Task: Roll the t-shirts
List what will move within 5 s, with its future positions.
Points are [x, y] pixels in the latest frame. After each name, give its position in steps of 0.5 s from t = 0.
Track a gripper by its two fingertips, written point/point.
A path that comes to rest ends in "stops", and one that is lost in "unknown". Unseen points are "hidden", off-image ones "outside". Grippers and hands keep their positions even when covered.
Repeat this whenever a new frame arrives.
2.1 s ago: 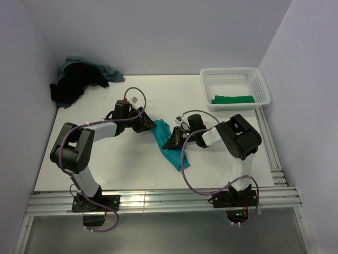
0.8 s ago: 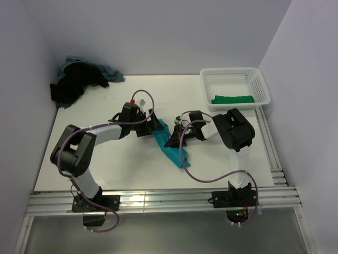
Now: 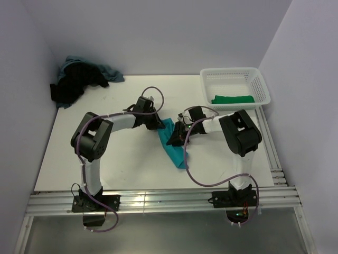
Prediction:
teal t-shirt: [173, 143] [172, 144] [172, 144] [170, 143] [169, 145] [170, 147] [169, 147] [168, 148] stops
robot's left gripper: [163, 127]/[164, 127] [162, 127]/[163, 127] [162, 127]/[163, 127] [160, 126]/[161, 126] [161, 128]/[162, 127] [161, 128]/[162, 128] [152, 128]/[161, 122] [151, 129]/[159, 124] [157, 131]/[165, 128] [168, 129]/[169, 129] [159, 128]/[169, 127]
robot's right gripper: [168, 144]/[169, 145] [169, 135]/[178, 134] [158, 145]/[167, 139] [160, 142]/[168, 138] [160, 156]/[166, 151] [165, 154]/[165, 154] [167, 156]/[167, 156] stops

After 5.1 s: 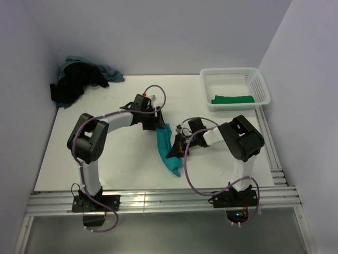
robot's left gripper: [156, 129]/[166, 127] [142, 123]/[152, 123] [147, 127]/[153, 132] [147, 121]/[154, 127] [151, 125]/[158, 130] [162, 125]/[162, 125] [161, 127]/[161, 127] stops
robot's right gripper: [168, 158]/[168, 158] [171, 156]/[171, 156] [172, 156]/[172, 156] [172, 156]/[172, 156] [172, 156]/[172, 156] [172, 156]/[172, 156] [174, 155]/[174, 155] [177, 153]/[178, 154] [169, 157]/[171, 157] [164, 164]/[173, 160] [165, 170]/[171, 167]

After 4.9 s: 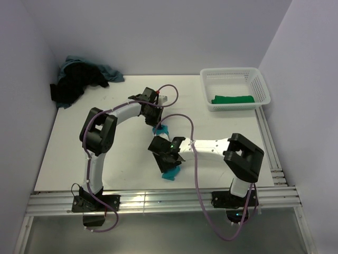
teal t-shirt: [166, 152] [166, 153] [167, 154] [168, 156] [168, 157] [170, 159] [170, 158] [169, 157] [164, 150] stops
robot's left gripper: [160, 129]/[160, 129] [160, 130]/[160, 130] [161, 130]/[161, 130] [161, 132]/[161, 132] [161, 133]/[161, 133] [161, 134]/[161, 134] [162, 136]/[162, 136] [162, 136]/[162, 136] [152, 130]/[152, 130] [150, 127]/[150, 127] [150, 127]/[150, 127]
robot's right gripper: [164, 171]/[172, 167] [162, 174]/[173, 168] [164, 177]/[176, 169] [166, 180]/[178, 171] [168, 180]/[179, 173] [171, 182]/[182, 175] [178, 181]/[182, 179] [180, 179]/[181, 178] [175, 167]/[179, 163] [166, 162]/[177, 153] [162, 162]/[175, 151]

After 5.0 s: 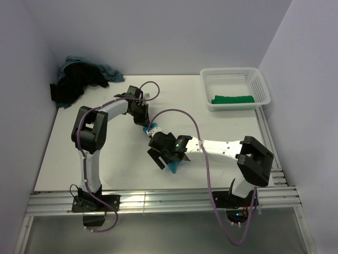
teal t-shirt: [163, 148] [163, 148] [164, 147] [165, 146] [165, 146] [165, 146] [165, 146] [166, 146] [167, 146] [168, 145] [168, 143]
robot's left gripper: [150, 127]/[150, 127] [150, 127]/[150, 127] [150, 127]/[150, 127] [137, 125]/[144, 121] [132, 127]/[142, 117] [143, 125]/[154, 119] [149, 130]/[158, 125] [153, 132]/[154, 132] [150, 132]/[151, 132] stops
robot's right gripper: [162, 162]/[175, 151] [169, 165]/[177, 158] [176, 162]/[176, 161] [178, 159]/[179, 158] [180, 159]/[181, 158] [180, 159]/[181, 158] [180, 159]/[181, 158] [181, 159]/[181, 158] [176, 161]/[182, 153] [160, 149]/[175, 142] [190, 147]/[199, 160]

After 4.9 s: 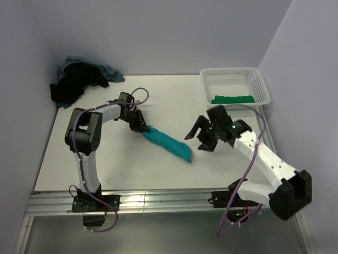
teal t-shirt: [168, 143] [168, 141] [167, 139] [166, 139] [166, 138] [165, 130] [181, 101] [189, 94] [192, 96] [191, 98] [195, 96]
white plastic basket: [234, 89] [234, 89] [234, 89] [234, 89] [234, 89] [234, 89] [234, 89] [229, 91] [222, 95] [212, 98] [205, 100]
rolled green t-shirt: [233, 99] [233, 99] [233, 99] [233, 99] [233, 99] [233, 99] [233, 99] [228, 102] [221, 106] [212, 110] [205, 112]
robot's left gripper: [149, 132]/[149, 132] [148, 131]/[149, 131] [147, 130]/[148, 129] [147, 129]/[148, 129] [147, 129]/[148, 129] [145, 128]/[145, 127] [156, 94]/[156, 94] [193, 82]/[193, 81] [202, 84]/[202, 84] [192, 86]/[192, 86] [183, 86]/[183, 86]
robot's right gripper: [186, 139]/[197, 148] [195, 143]/[195, 160] [191, 143]/[192, 159] [187, 142]/[189, 156] [187, 147]/[187, 147] [186, 133]/[186, 133] [198, 102]/[198, 102] [221, 92]/[221, 92] [212, 98]/[212, 98] [192, 106]/[192, 106] [204, 95]/[204, 95]

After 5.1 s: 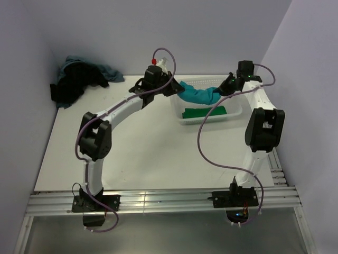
teal t-shirt: [199, 95] [201, 99] [202, 101] [203, 102] [204, 104] [204, 105] [204, 104] [204, 103] [203, 103] [200, 103] [203, 103]
robot's left gripper: [184, 90]/[184, 89] [185, 97]/[185, 97] [187, 96]/[187, 96] [189, 102]/[189, 101] [187, 104]/[191, 102] [186, 107]/[193, 105] [185, 107]/[194, 103] [183, 105]/[195, 101] [182, 103]/[195, 98] [176, 97]/[188, 92] [176, 96]/[185, 92]
robot's right gripper: [214, 92]/[214, 92] [218, 95]/[218, 95] [220, 91]/[220, 91] [220, 98]/[220, 98] [219, 98]/[220, 99] [217, 96]/[221, 99] [213, 93]/[222, 99] [213, 91]/[223, 97] [212, 90]/[223, 96] [212, 90]/[223, 96] [216, 90]/[227, 97]

